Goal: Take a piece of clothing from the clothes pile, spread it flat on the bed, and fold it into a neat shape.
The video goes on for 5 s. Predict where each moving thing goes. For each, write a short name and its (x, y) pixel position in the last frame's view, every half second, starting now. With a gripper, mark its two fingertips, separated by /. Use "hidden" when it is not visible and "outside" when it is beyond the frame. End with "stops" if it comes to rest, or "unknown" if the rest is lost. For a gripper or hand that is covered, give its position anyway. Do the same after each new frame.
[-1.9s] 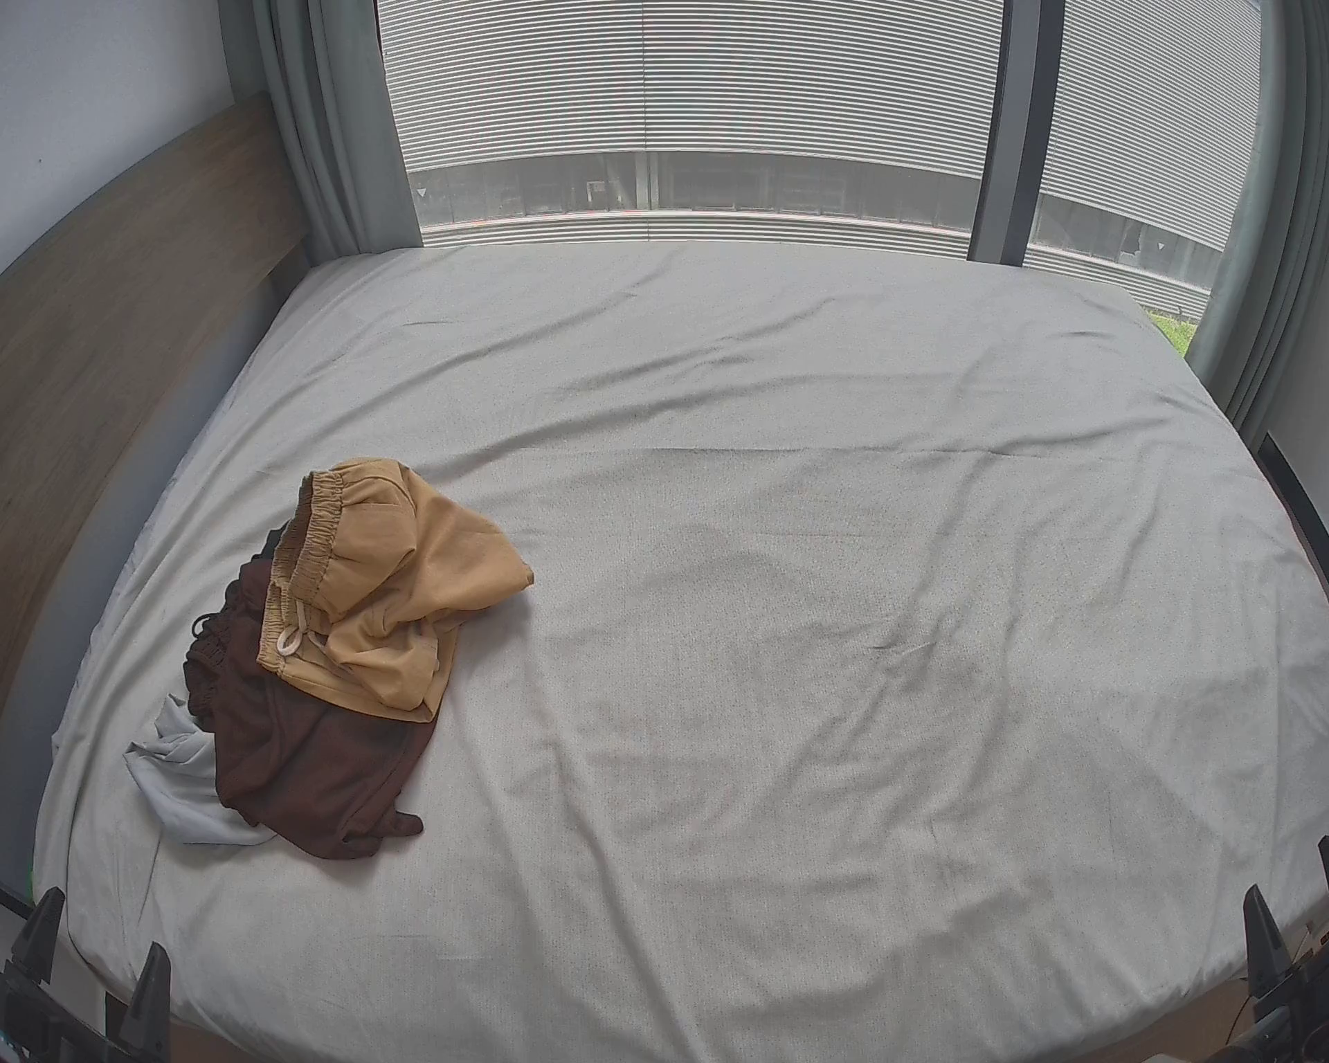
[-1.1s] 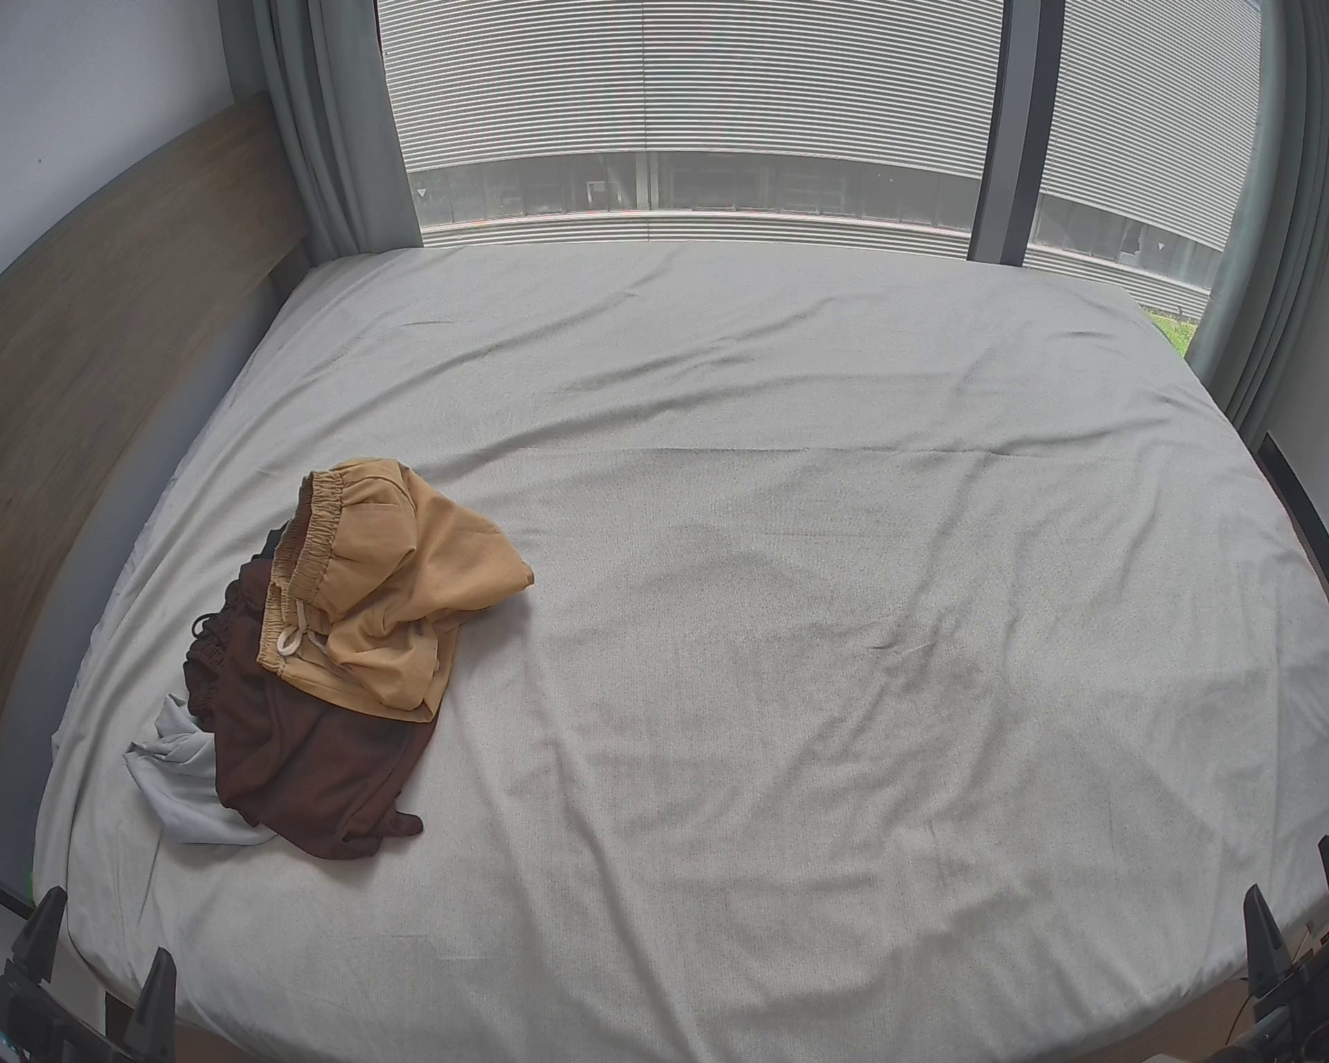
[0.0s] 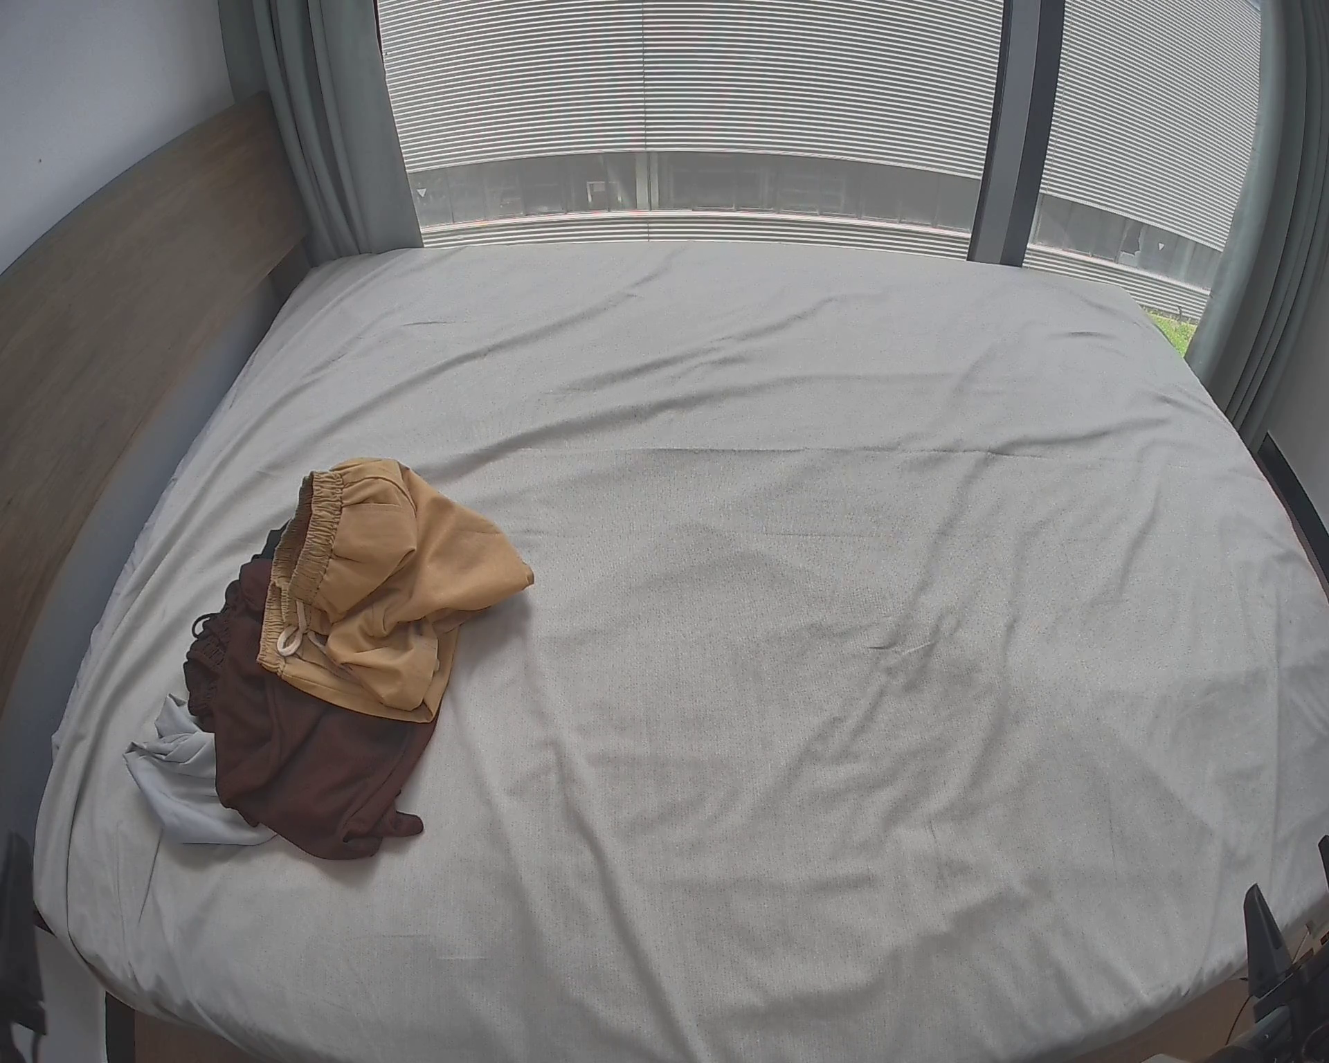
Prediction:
robot's left gripper: outside/(25, 841) (28, 637)/(93, 677) (163, 572)/(244, 581) (211, 555)/(292, 547) (212, 530)/(284, 501) (238, 515)/(307, 483) (273, 520)/(340, 487) (298, 508)/(365, 478) (319, 501)/(385, 473) (340, 503)/(391, 482) (362, 492)/(366, 490)

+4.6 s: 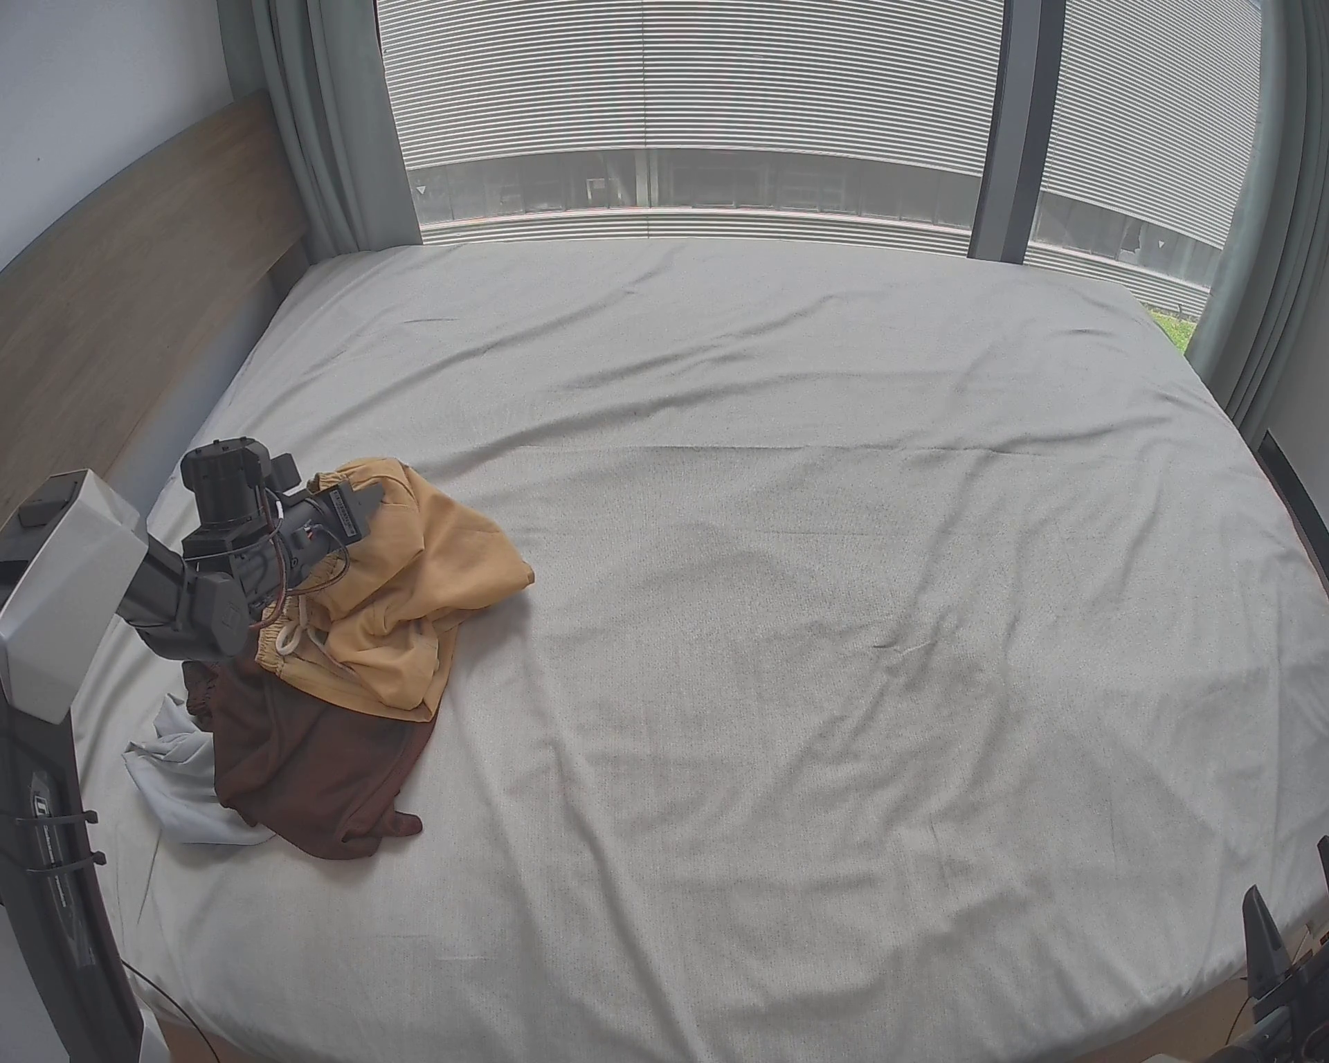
tan drawstring shorts: (384, 590) (399, 589) (413, 588) (415, 594) (422, 583) (481, 593) (540, 603) (604, 611) (683, 613) (768, 606) (752, 623)
robot's left gripper: (352, 500)/(379, 489) (364, 486)/(368, 483) (371, 461)/(373, 457) (372, 474)/(373, 468) (380, 411)/(379, 404) (447, 375)/(444, 366) (517, 346)/(513, 336) (613, 348)/(609, 338) (741, 344)/(737, 332) (806, 264)/(799, 250) (763, 331)/(758, 319)

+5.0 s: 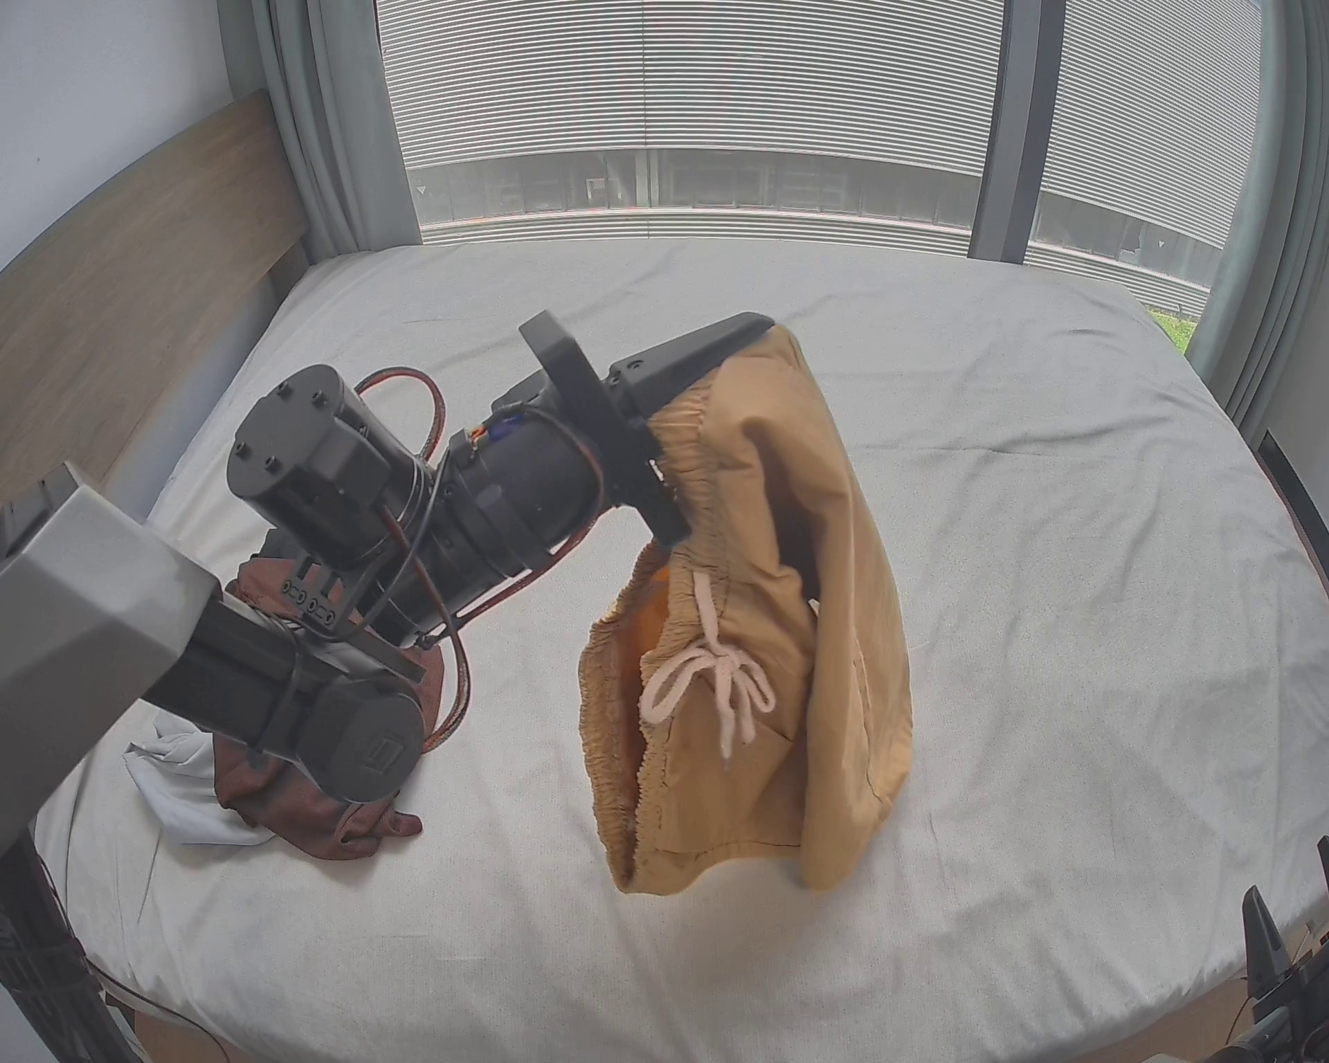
tan drawstring shorts: (752, 623) (712, 638) (671, 653) (631, 669) (624, 674) (617, 680) (613, 683) stops
robot's left gripper: (763, 331)/(758, 319) (640, 359)/(636, 349) (565, 381)/(561, 372) (513, 404)/(510, 395) (500, 451)/(498, 444) (461, 456)/(460, 450) (461, 467)/(460, 461) (461, 468)/(460, 463) (462, 472)/(462, 466) (459, 483)/(459, 478) (448, 486)/(448, 480)
robot's right gripper: (1257, 883)/(1325, 836) (1257, 883)/(1324, 836) (1257, 883)/(1325, 836) (1257, 883)/(1325, 836) (1257, 883)/(1325, 836) (1258, 881)/(1325, 836) (1262, 877)/(1327, 834) outside (1294, 352)/(1320, 395) (1085, 415)/(1134, 460) (950, 551)/(1008, 588)

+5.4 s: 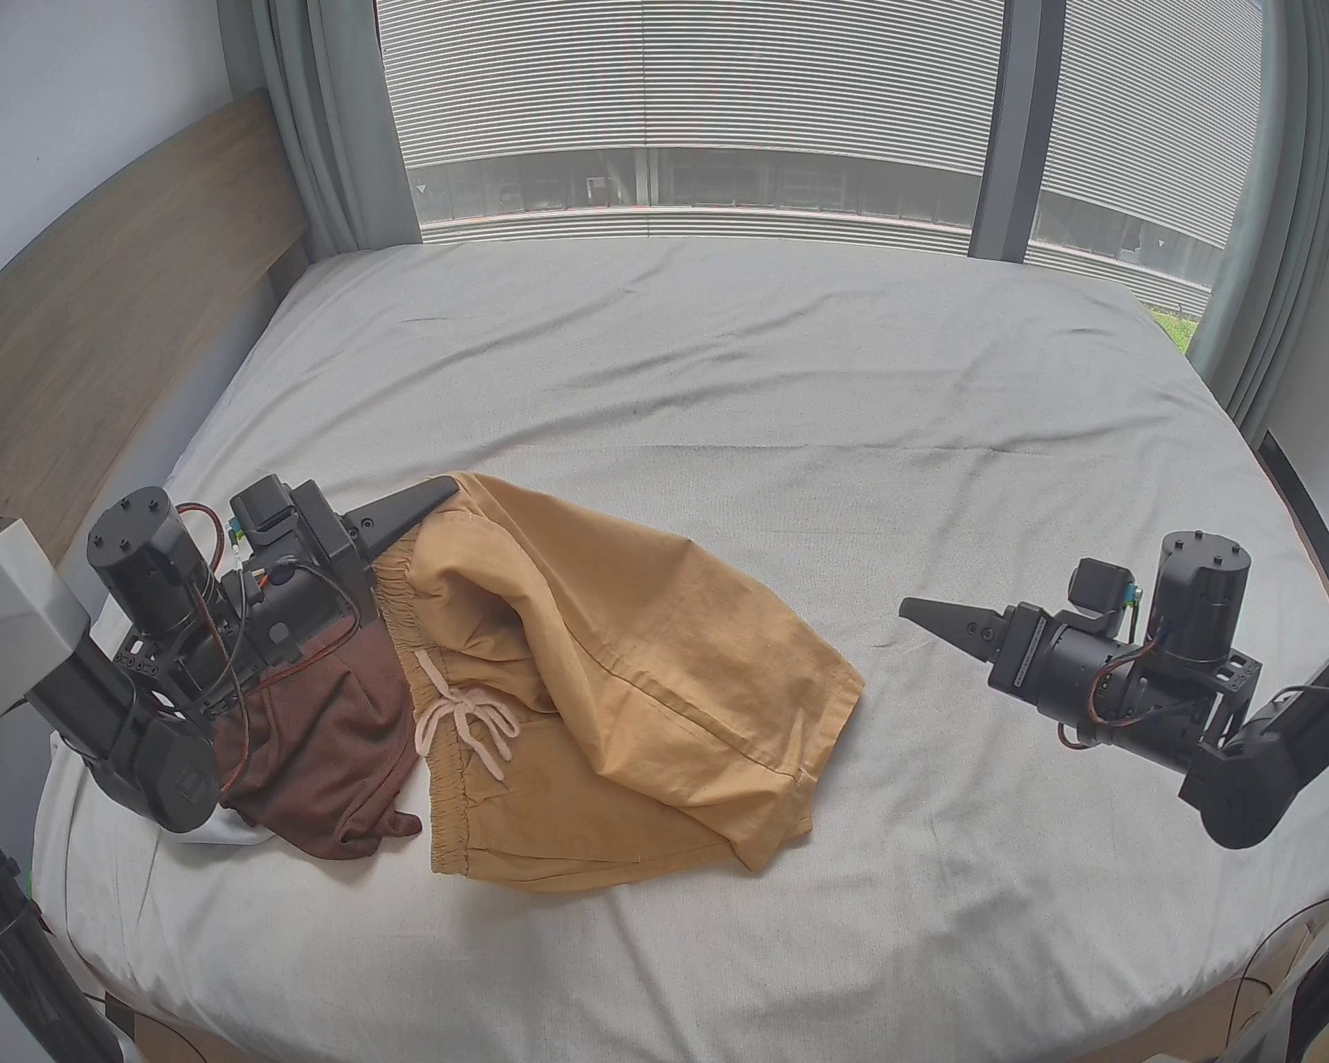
robot's right gripper: (908, 600)/(967, 631) (835, 676)/(891, 703) (782, 751)/(841, 775) (764, 757)/(823, 780) (754, 746)/(812, 770) (762, 747)/(820, 771) (754, 748)/(812, 771) (734, 756)/(792, 777) (732, 726)/(787, 753) (717, 717)/(770, 742) (731, 723)/(756, 735)

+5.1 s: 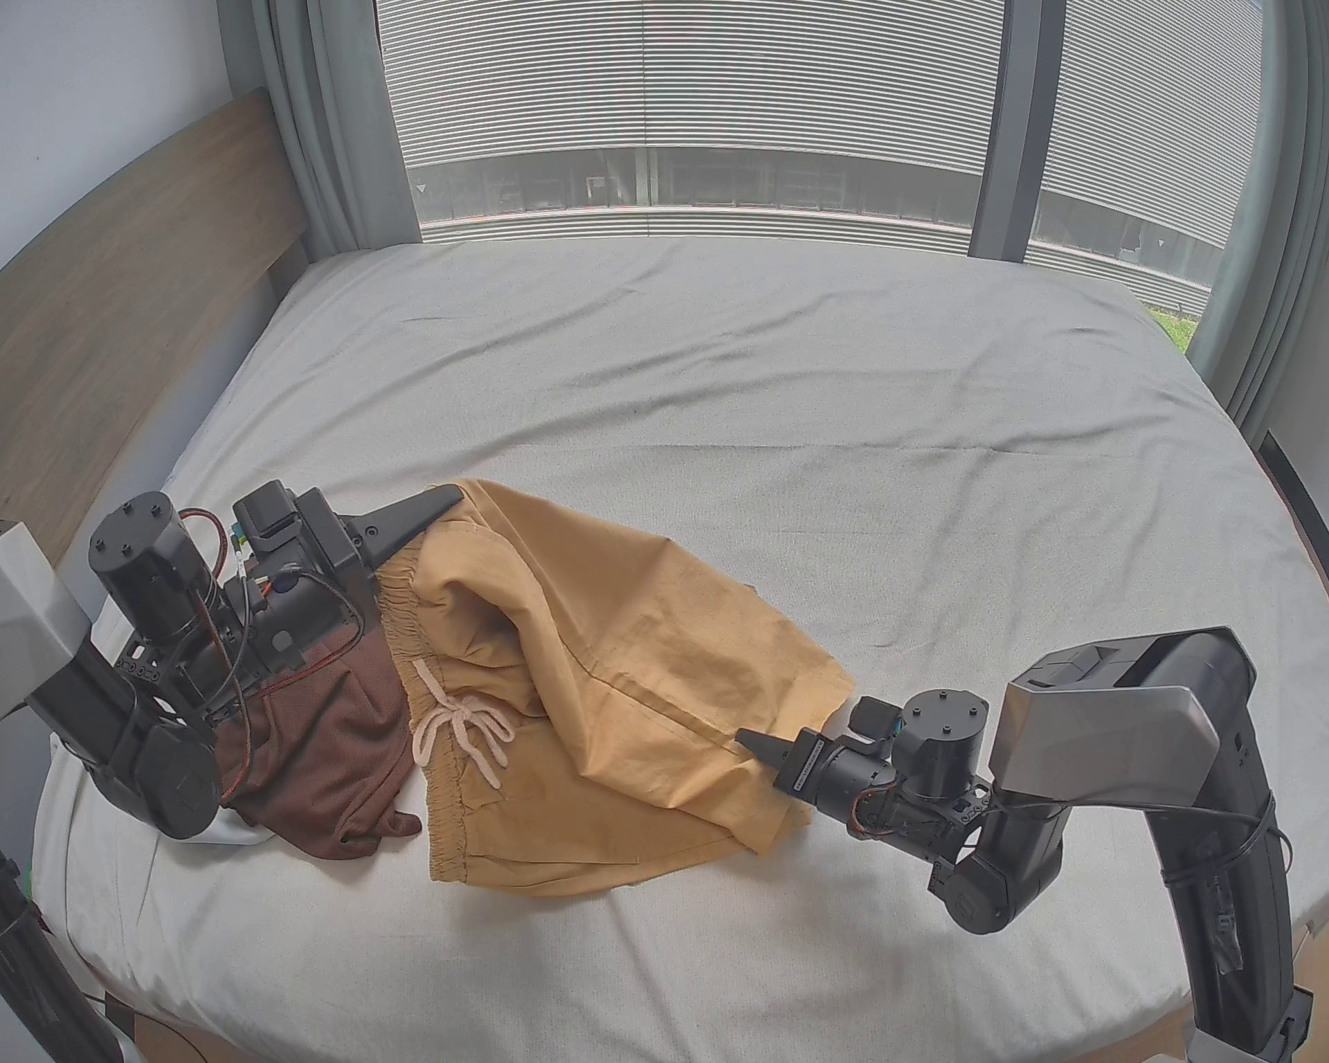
tan drawstring shorts: (604, 696) (614, 690) (631, 681) (651, 673) (676, 662) (689, 657) (701, 648) (713, 637) (714, 633) (699, 638) (684, 643)
robot's left gripper: (454, 497)/(454, 492) (453, 494)/(453, 489) (457, 492)/(457, 487) (446, 515)/(446, 511) (439, 534)/(440, 532) (448, 555)/(449, 554) (441, 551)/(442, 550) (440, 547)/(442, 546) (461, 577)/(463, 576) (446, 570)/(447, 569) (425, 519)/(427, 517)
robot's right gripper: (742, 728)/(751, 732) (791, 661)/(793, 663) (871, 592)/(873, 594) (908, 555)/(909, 558) (966, 490)/(967, 492) (997, 469)/(997, 472) (1018, 461)/(1018, 463) (1034, 429)/(1035, 431) (1057, 384)/(1057, 387) (1035, 415)/(1035, 418) (1004, 463)/(1004, 465)

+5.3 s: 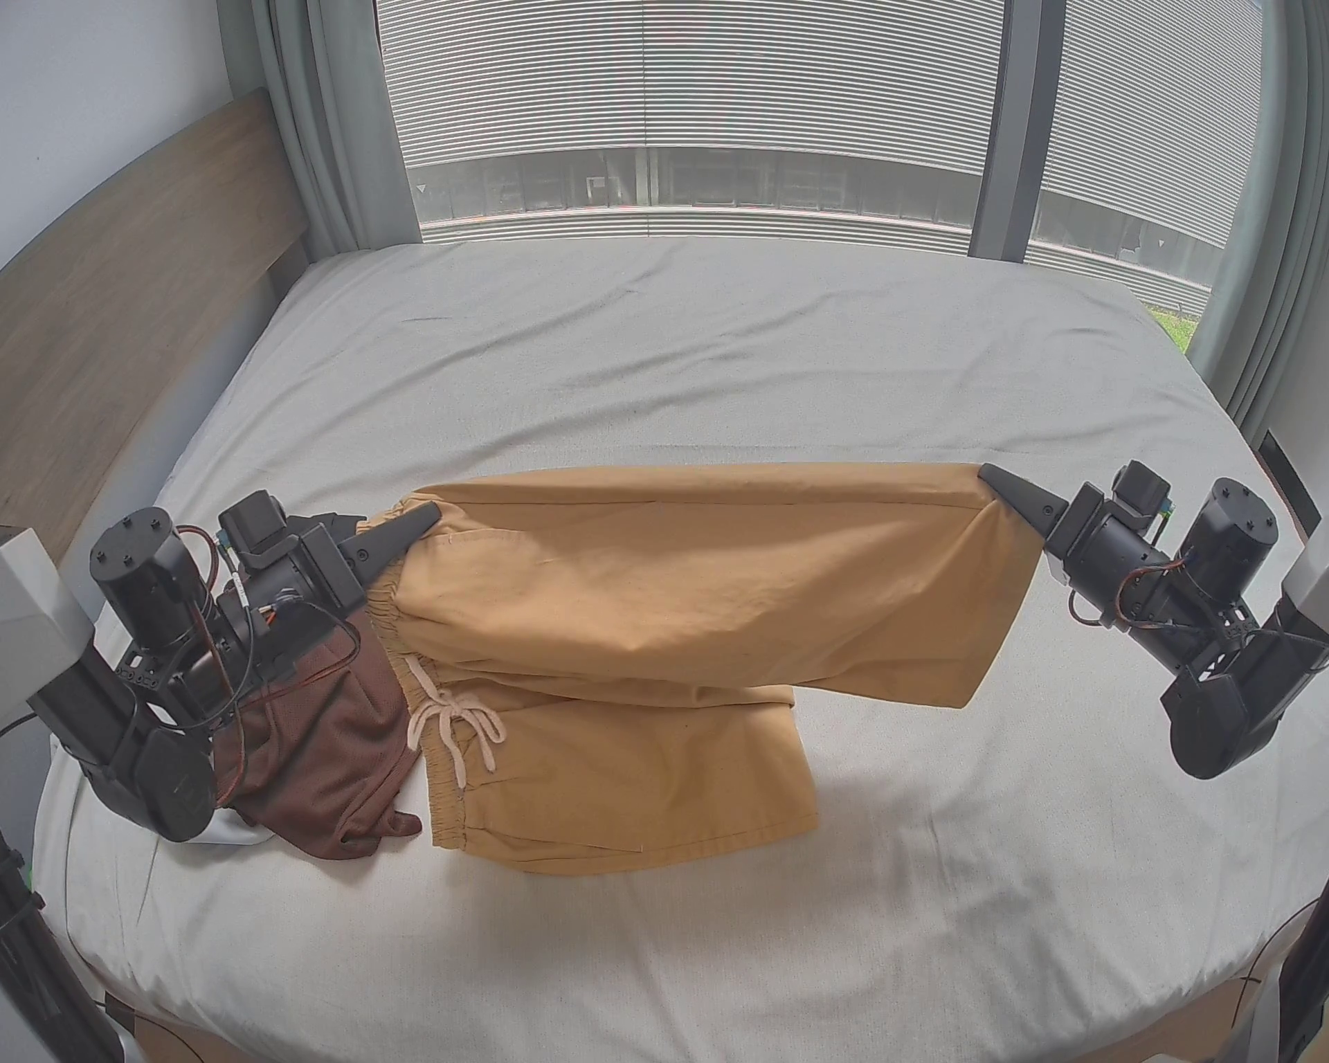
tan drawstring shorts: (675, 646) (667, 639) (661, 635) (657, 632) (655, 632) (653, 637) (648, 656) (644, 671) stops
robot's left gripper: (428, 511)/(430, 509) (438, 494)/(441, 492) (444, 471)/(447, 468) (446, 467)/(448, 464) (441, 470)/(444, 467) (432, 475)/(441, 465) (415, 474)/(449, 429) (421, 498)/(456, 453) (467, 587)/(513, 557) (486, 609)/(536, 582) (490, 612)/(539, 586)
robot's right gripper: (988, 466)/(989, 468) (955, 460)/(956, 462) (926, 443)/(927, 444) (903, 424)/(904, 425) (892, 426)/(893, 427) (890, 422)/(891, 423) (906, 396)/(935, 425) (908, 467)/(940, 495) (859, 603)/(905, 616) (784, 717)/(834, 720) (760, 744)/(808, 744)

